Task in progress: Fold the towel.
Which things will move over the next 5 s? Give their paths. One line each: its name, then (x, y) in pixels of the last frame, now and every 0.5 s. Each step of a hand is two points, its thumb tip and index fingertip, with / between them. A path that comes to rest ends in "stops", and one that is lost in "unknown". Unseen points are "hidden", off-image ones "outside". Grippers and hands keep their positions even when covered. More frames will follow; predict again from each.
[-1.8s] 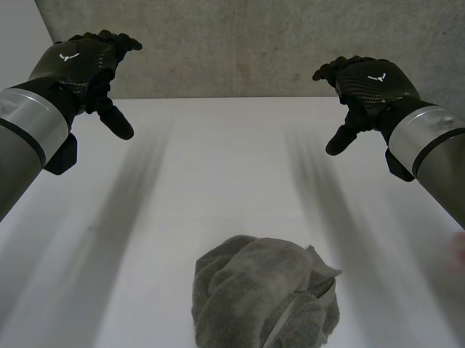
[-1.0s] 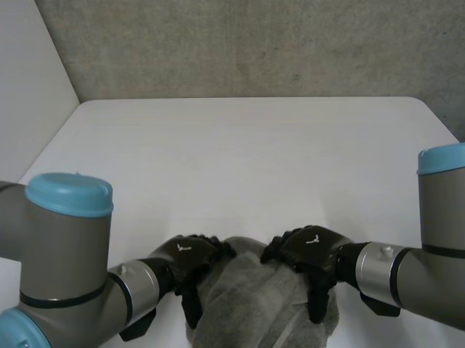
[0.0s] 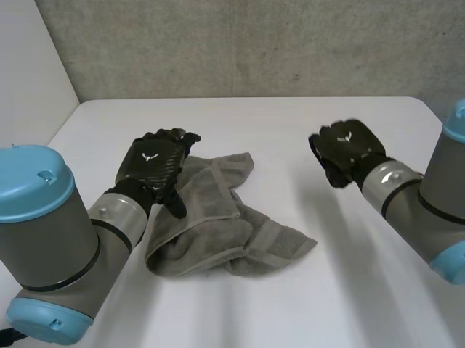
gray towel: (218, 220) (218, 220) (212, 210) (206, 117) (232, 149) (251, 199) (252, 201) (255, 197) (258, 193) (262, 188) (265, 187)
left robot hand: (181, 215)/(199, 138) (189, 240)/(207, 176) (166, 196)/(173, 181) (100, 122)/(100, 97) (112, 171)/(110, 131) (142, 217)/(149, 161) (151, 222)/(176, 165) (151, 228)/(184, 174) (147, 229)/(176, 175) (143, 229)/(169, 176) (157, 227)/(174, 200)
right robot hand: (333, 182)/(314, 148) (325, 254)/(302, 205) (287, 286)/(262, 240) (335, 134)/(317, 97) (364, 135)/(350, 106) (361, 184)/(336, 143) (344, 228)/(308, 186) (345, 234)/(313, 201) (359, 200)/(336, 175) (373, 167)/(358, 148) (377, 166)/(363, 146)

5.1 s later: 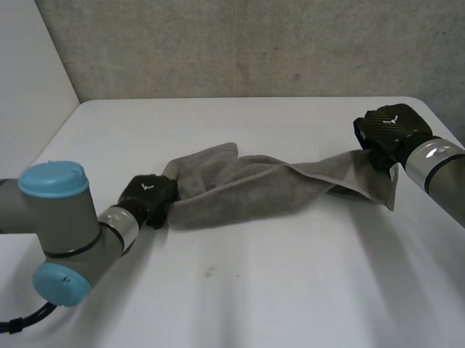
gray towel: (265, 187) (280, 221) (259, 140) (247, 113) (247, 169) (246, 182) (246, 179) (246, 184) (245, 182) (257, 213) (257, 208)
left robot hand: (158, 223)/(173, 202) (131, 250)/(156, 223) (122, 164)/(137, 137) (120, 133)/(130, 107) (129, 186)/(139, 162) (129, 203)/(139, 179) (126, 203)/(136, 179) (126, 204)/(136, 180) (126, 206)/(137, 181) (132, 218)/(145, 195) (151, 182)/(163, 161)
right robot hand: (378, 166)/(364, 146) (401, 250)/(365, 225) (377, 170)/(350, 139) (358, 152)/(336, 113) (348, 228)/(324, 178) (340, 241)/(321, 201) (335, 221)/(323, 189) (328, 223)/(310, 191) (336, 225)/(323, 202) (380, 229)/(359, 205) (363, 186)/(347, 164)

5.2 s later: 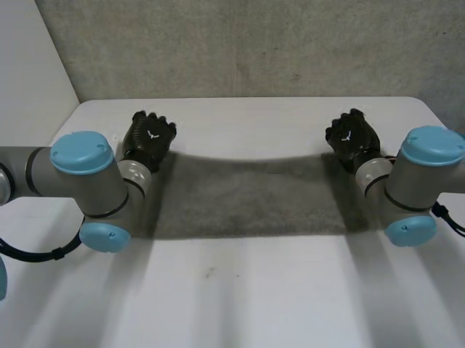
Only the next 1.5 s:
gray towel: (254, 196) (260, 201) (302, 207) (297, 211)
left robot hand: (163, 154)/(173, 135) (142, 183)/(157, 144) (141, 184)/(154, 143) (145, 189)/(152, 129)
right robot hand: (340, 157)/(329, 136) (382, 210)/(361, 157) outside (227, 194)/(217, 178)

